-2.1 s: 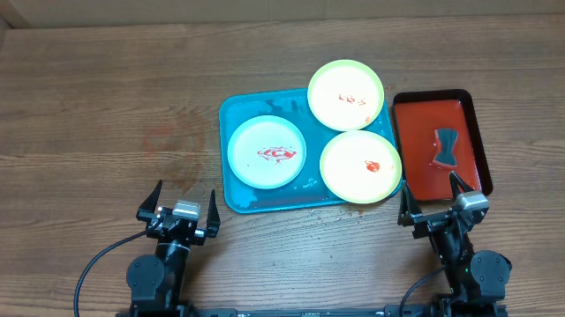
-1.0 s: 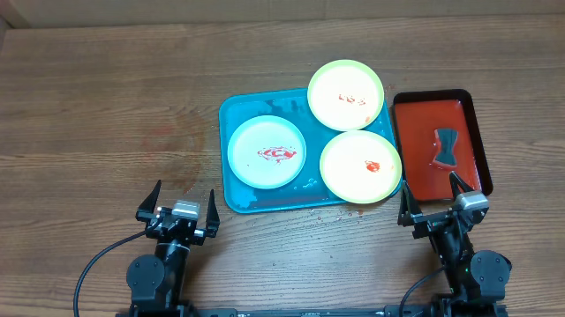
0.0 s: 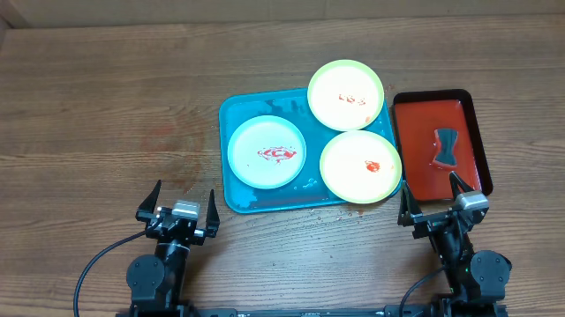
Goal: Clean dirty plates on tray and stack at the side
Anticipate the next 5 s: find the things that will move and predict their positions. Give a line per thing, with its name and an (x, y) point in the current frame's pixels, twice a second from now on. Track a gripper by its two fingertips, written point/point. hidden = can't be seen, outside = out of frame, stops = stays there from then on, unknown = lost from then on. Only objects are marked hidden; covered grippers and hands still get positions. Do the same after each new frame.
robot's left gripper: (162, 182)/(210, 191) (162, 182)/(210, 191) (162, 182)/(210, 191) (162, 182)/(210, 191) (162, 182)/(210, 191) (162, 182)/(210, 191) (162, 182)/(210, 191) (162, 182)/(210, 191) (180, 183)/(226, 197) (176, 174)/(224, 188) (187, 148)/(234, 162)

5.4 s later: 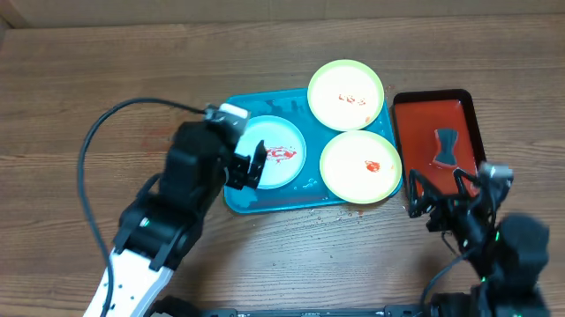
robot's left gripper: (211, 126)/(260, 143) (232, 142)/(276, 162) (237, 146)/(272, 152) (212, 145)/(239, 138) (226, 145)/(245, 141) (231, 153)/(243, 151) (229, 155)/(243, 153) (226, 155)/(239, 154) (234, 154)/(244, 153) (240, 154)/(242, 154) (241, 153)/(241, 153)
robot's right gripper: (410, 170)/(453, 170) (402, 131)/(444, 137) (393, 137)/(431, 144) (395, 137)/(430, 144) (395, 137)/(429, 143) (395, 137)/(429, 143) (395, 138)/(429, 145) (395, 138)/(429, 145) (395, 139)/(429, 145) (396, 139)/(428, 145) (432, 128)/(449, 134)

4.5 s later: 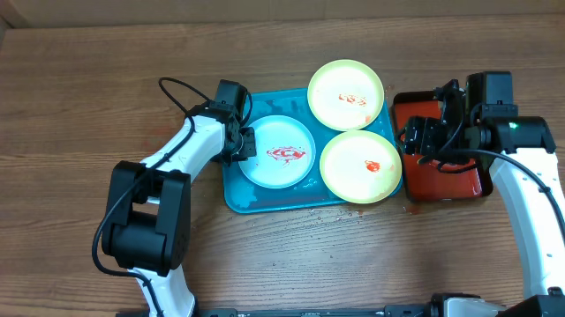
pink and teal sponge: (446, 148) (446, 148) (446, 148) (445, 148) (442, 151) (418, 124) (337, 123) (300, 141) (298, 142) (274, 150) (265, 163)
robot's right gripper: (396, 139)/(428, 145) (432, 128)/(449, 134) (446, 137)/(471, 147) (442, 147)/(455, 152) (445, 153)/(445, 153) (437, 126)/(437, 126) (320, 112)/(320, 112) (303, 143)/(303, 143) (295, 145)/(295, 145) (261, 155)/(261, 155) (264, 167)/(264, 168)

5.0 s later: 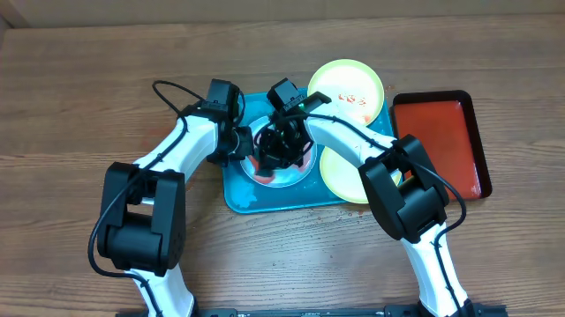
light blue plate: (278, 151) (277, 149) (276, 148) (275, 147) (274, 147) (272, 145) (264, 139) (255, 132) (247, 124) (240, 110) (241, 104)
pink and teal sponge: (265, 164) (297, 151) (270, 140) (284, 160) (296, 136) (269, 155) (309, 134) (358, 107) (407, 80) (414, 78) (415, 80)
robot's left gripper: (241, 154)/(241, 154) (240, 156)/(240, 156) (238, 157)/(238, 157) (238, 156)/(238, 156) (238, 156)/(238, 156) (236, 156)/(236, 156) (233, 155)/(233, 155) (229, 146)/(229, 146) (215, 138)/(215, 138) (219, 114)/(219, 114) (220, 110)/(220, 110)
robot's right gripper: (266, 168)/(266, 168) (305, 148)/(305, 148) (266, 137)/(266, 137) (282, 172)/(282, 172) (299, 131)/(299, 131) (263, 158)/(263, 158) (323, 101)/(323, 101) (410, 77)/(410, 77) (415, 81)/(415, 81) stops

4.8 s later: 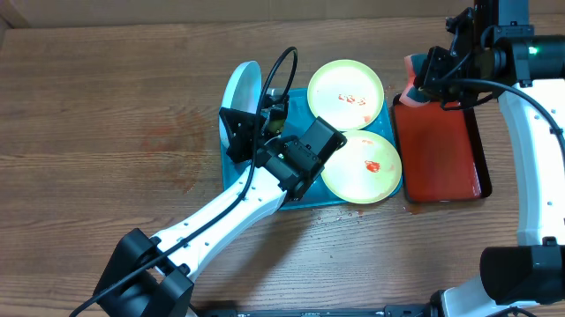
light blue plate: (241, 104) (240, 104) (264, 117) (264, 122) (252, 131) (238, 137) (223, 129) (199, 136) (176, 143) (166, 147) (166, 150)
robot's left gripper: (221, 111)/(221, 111) (220, 110)/(220, 110) (239, 124)/(239, 124) (235, 129)/(235, 129) (224, 131)/(224, 131) (195, 139)/(196, 139) (191, 137)/(191, 137) (166, 140)/(166, 139) (149, 163)/(149, 163) (148, 192)/(153, 177) (147, 183)/(158, 169)

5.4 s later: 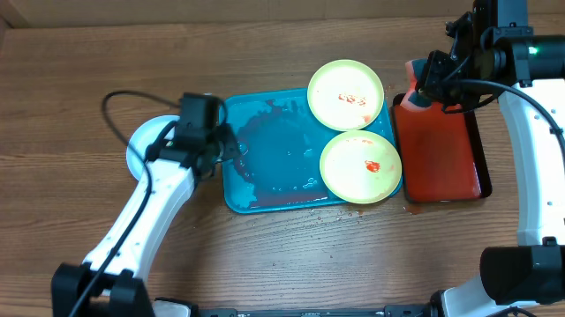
yellow plate with red spot: (360, 166) (360, 166) (360, 166) (360, 166) (360, 166) (358, 174) (324, 162) (297, 147) (294, 150) (290, 153) (289, 155)
pink and teal sponge: (418, 85) (420, 87) (421, 87) (421, 89) (421, 91) (421, 92) (420, 92) (375, 104) (350, 120) (325, 136) (310, 145)
robot's left gripper: (215, 145)/(233, 139) (299, 136)/(320, 137) (310, 158)/(325, 159) (311, 157)/(325, 159) (317, 159)/(327, 161) (321, 159)/(321, 159) (285, 151)/(285, 151) (258, 144)/(261, 144) (262, 145)/(262, 145) (257, 155)/(257, 155) (246, 159)/(246, 159)
robot's right gripper: (419, 89)/(419, 89) (421, 90)/(421, 90) (424, 90)/(424, 90) (424, 94)/(424, 94) (424, 95)/(424, 95) (424, 95)/(424, 95) (421, 95)/(422, 95) (376, 108)/(376, 108) (358, 108)/(358, 108) (321, 130)/(321, 130) (311, 147)/(311, 147)

